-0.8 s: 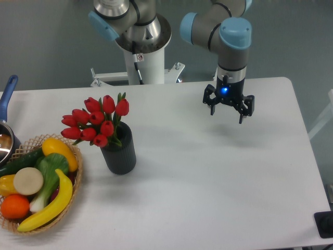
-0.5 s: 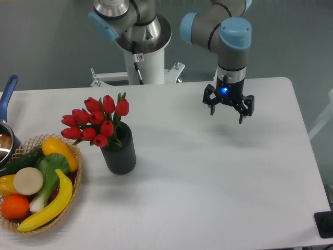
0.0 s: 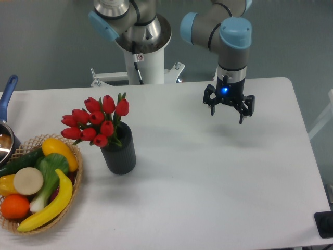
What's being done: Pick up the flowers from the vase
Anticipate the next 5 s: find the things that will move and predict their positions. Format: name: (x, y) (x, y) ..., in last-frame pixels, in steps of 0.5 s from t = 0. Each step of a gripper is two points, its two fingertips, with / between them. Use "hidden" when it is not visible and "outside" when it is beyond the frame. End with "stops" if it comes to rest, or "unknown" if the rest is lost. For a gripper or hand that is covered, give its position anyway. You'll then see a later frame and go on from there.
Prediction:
bouquet of red tulips: (100, 126) (100, 126) (100, 126) (100, 126) (99, 125) (98, 124) (100, 126) (101, 127) (113, 120) (132, 106) (152, 91)
gripper: (240, 121)/(214, 114) (237, 124)/(210, 117) (228, 136)/(200, 127) (174, 147)/(147, 129) (144, 137)/(121, 117) (117, 135)/(97, 113) (106, 135)/(94, 121) (105, 131)/(105, 131) (114, 123)/(114, 123) (125, 107)/(125, 107) (135, 99)/(135, 99)

